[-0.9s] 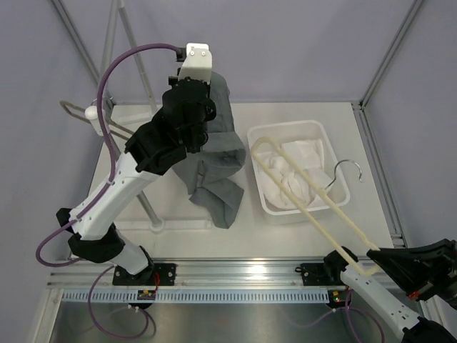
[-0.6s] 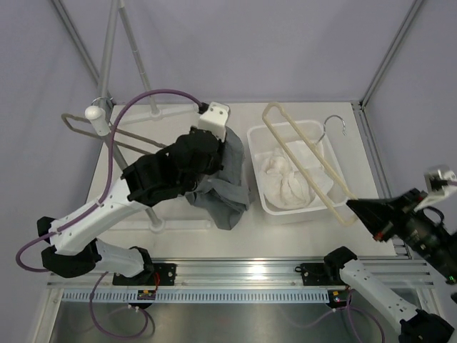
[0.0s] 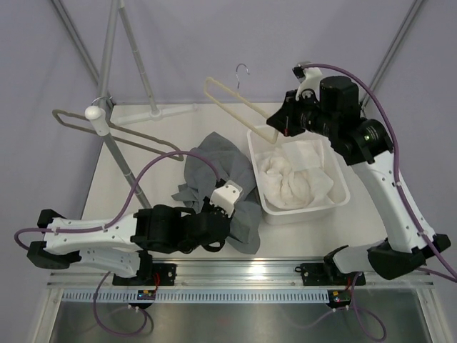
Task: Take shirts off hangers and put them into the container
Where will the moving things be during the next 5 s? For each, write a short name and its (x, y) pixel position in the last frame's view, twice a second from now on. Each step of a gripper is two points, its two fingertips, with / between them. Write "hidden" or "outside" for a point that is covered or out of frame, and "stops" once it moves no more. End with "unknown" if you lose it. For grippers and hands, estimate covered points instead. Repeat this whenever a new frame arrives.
gray shirt: (221, 190) (223, 196) (223, 197) (223, 198) (223, 199) (223, 199) (223, 199) (224, 199) (223, 198) (222, 193) (219, 178)
cream hanger: (241, 109) (186, 106) (153, 116) (119, 126) (97, 128) (94, 116) (102, 111) (120, 115) (125, 118) stops
robot's left gripper: (229, 218)/(229, 218) (220, 241)/(220, 241) (216, 250)/(216, 250) (215, 250)/(215, 250) (217, 251)/(217, 251) (218, 251)/(218, 251) (220, 252)/(220, 252) (220, 253)/(220, 253) (214, 248)/(230, 254) (212, 207)/(238, 211) (215, 195)/(238, 198)
robot's right gripper: (270, 121)/(270, 121) (221, 113)/(221, 113) (181, 114)/(181, 114) (156, 131)/(156, 131) (150, 127)/(150, 127) (152, 116)/(152, 116) (161, 114)/(161, 114) (174, 124)/(177, 117) (239, 154)/(258, 134) (287, 191)/(303, 173) (298, 202)/(314, 183)

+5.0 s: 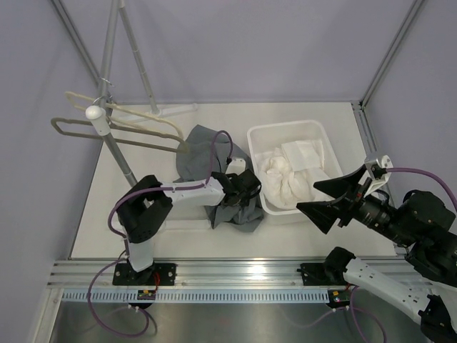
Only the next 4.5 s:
gray shirt: (218, 177) (218, 169) (220, 184) (242, 197) (278, 183) (308, 179) (302, 175) (298, 169) (295, 169) (291, 171)
robot's left gripper: (215, 195)/(238, 198) (230, 189)/(240, 189) (237, 204)/(237, 204) (249, 206)/(250, 206) (280, 171)/(281, 171) (319, 169)/(320, 170) (304, 160)/(305, 160) (291, 166)/(292, 166) (273, 165)/(296, 173) (266, 158)/(295, 172)
robot's right gripper: (297, 202)/(313, 183) (308, 210)/(323, 189) (314, 213)/(328, 191) (329, 203)/(333, 199) (342, 193)/(342, 193) (364, 194)/(364, 194) (364, 195)/(364, 195) (360, 195)/(360, 195) (345, 195)/(365, 190) (329, 178)/(356, 181)

